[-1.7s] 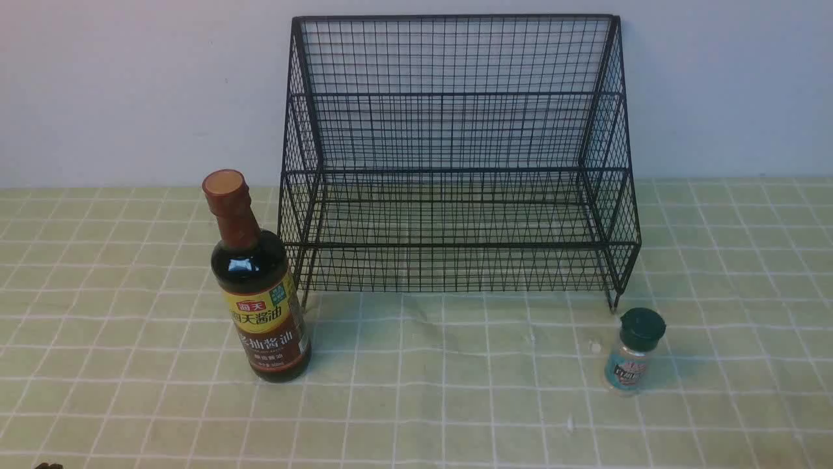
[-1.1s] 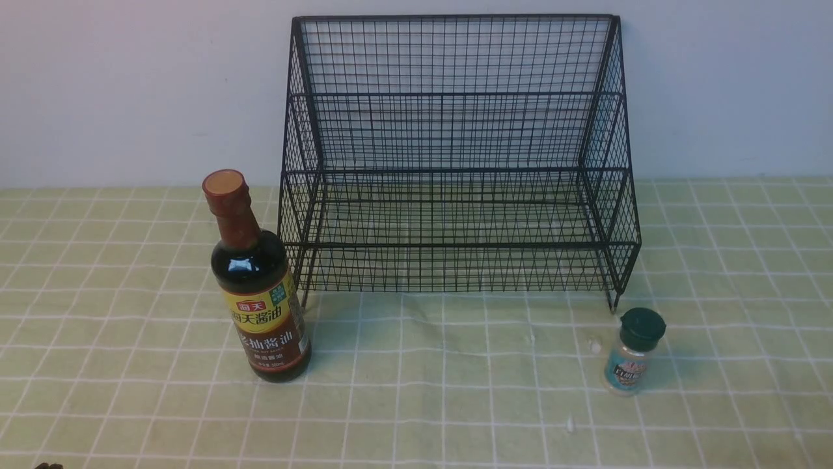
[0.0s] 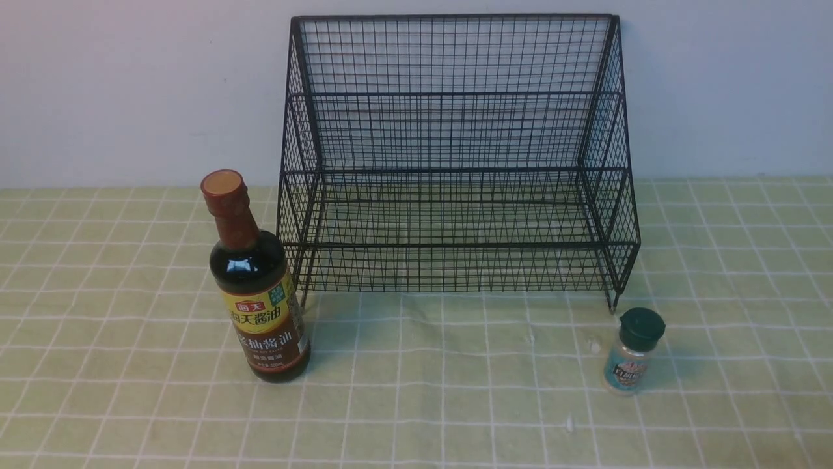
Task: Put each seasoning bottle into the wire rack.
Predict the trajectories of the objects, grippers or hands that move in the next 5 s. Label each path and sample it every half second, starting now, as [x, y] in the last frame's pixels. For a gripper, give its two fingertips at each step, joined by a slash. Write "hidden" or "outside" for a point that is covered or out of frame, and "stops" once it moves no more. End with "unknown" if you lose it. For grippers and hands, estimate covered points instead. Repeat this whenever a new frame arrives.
dark soy sauce bottle: [256, 284] [256, 284] [256, 284] [256, 284] [256, 284] [256, 283] [236, 269] [239, 223] [265, 162] [290, 125] [307, 181]
robot's left gripper: outside [90, 288]/[90, 288] [158, 162]/[158, 162] [180, 154]/[225, 170] [208, 189]/[260, 206] [232, 211]/[258, 219] [220, 211]/[245, 223] [190, 114]/[219, 127] outside [270, 9]/[299, 14] [295, 87]/[319, 93]

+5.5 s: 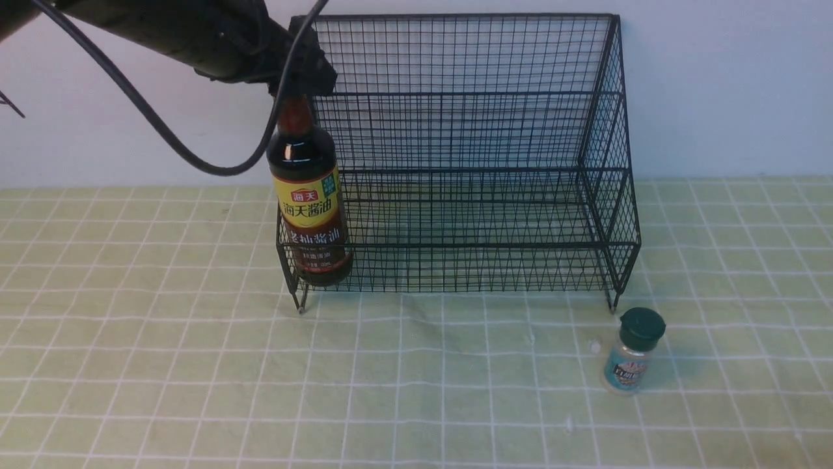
robot's left gripper: [286, 72]/[332, 83] outside [64, 196]/[64, 196] [79, 322]/[79, 322] [41, 449]/[41, 449] outside stops

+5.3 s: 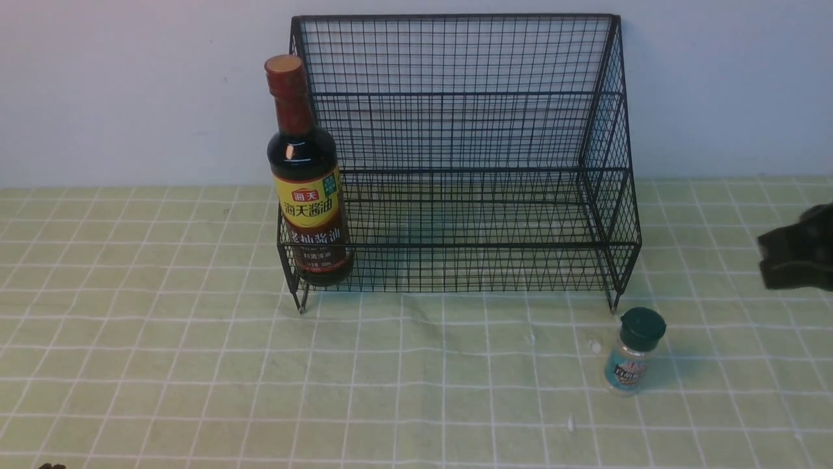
small green-capped spice jar: [634, 350] [634, 352] [635, 356] [652, 259] [617, 194] [590, 227] [578, 242] stops
robot's right gripper: [778, 272]/[778, 272] [637, 305]/[677, 289] [614, 344]/[656, 329] [650, 269]/[689, 257] [600, 152]/[637, 139] [573, 219]/[605, 206] [558, 235]/[598, 220] [637, 102]/[667, 92] outside outside outside

